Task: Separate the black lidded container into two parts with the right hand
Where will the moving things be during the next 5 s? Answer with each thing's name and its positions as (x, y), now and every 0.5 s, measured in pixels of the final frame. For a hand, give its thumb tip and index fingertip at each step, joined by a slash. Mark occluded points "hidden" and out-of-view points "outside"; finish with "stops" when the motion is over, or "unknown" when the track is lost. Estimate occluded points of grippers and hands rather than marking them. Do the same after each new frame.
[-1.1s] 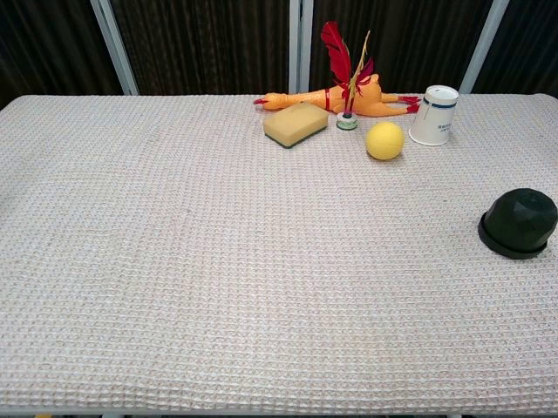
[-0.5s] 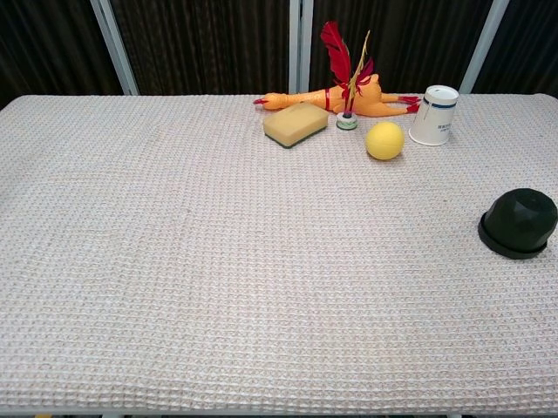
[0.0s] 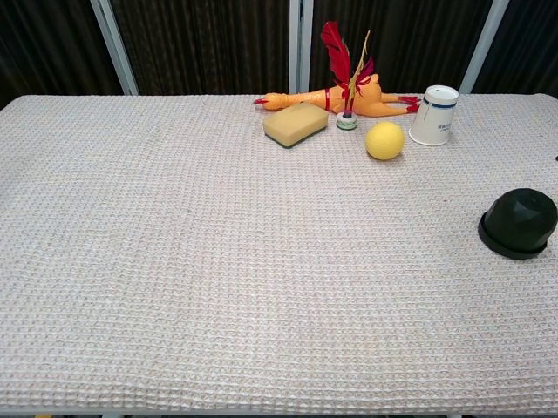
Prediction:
black dome cover: (520, 220) (520, 220) (519, 219) (519, 215) (519, 210) (529, 148) (546, 70) (527, 164) hidden (429, 102) (453, 94)
black round tray base: (513, 234) (513, 234) (512, 233) (511, 230) (511, 225) (522, 165) (541, 91) (520, 179) hidden (422, 119) (445, 113)
right robot hand: (556, 257)/(555, 159) (537, 258)/(518, 169) (516, 257)/(500, 171) (511, 252)/(498, 167) (511, 246)/(499, 161) (525, 187)/(510, 105) (546, 113)/(526, 43) (521, 203)/(502, 141) outside (425, 148)/(405, 70) (446, 141)/(428, 68)

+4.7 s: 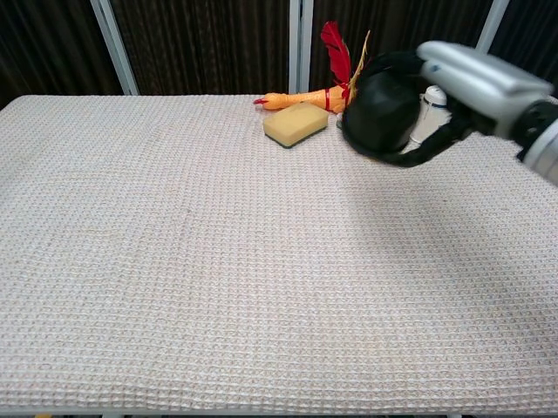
black dome cover: (383, 111) (500, 83) (458, 128) (431, 170) (426, 198) (427, 206) (427, 204) (424, 193) (465, 154) (512, 184) (510, 207)
black round tray base: (377, 129) (490, 102) (451, 144) (426, 184) (422, 211) (424, 219) (423, 219) stops
right robot hand: (380, 158)/(357, 80) (490, 130)/(474, 59) (454, 169)/(432, 105) (431, 207)/(405, 149) (430, 237)/(397, 163) (440, 235)/(404, 147) (439, 225)/(410, 162) (434, 212)/(412, 161) (474, 175)/(457, 119) (521, 203)/(504, 151) (524, 224)/(499, 146)

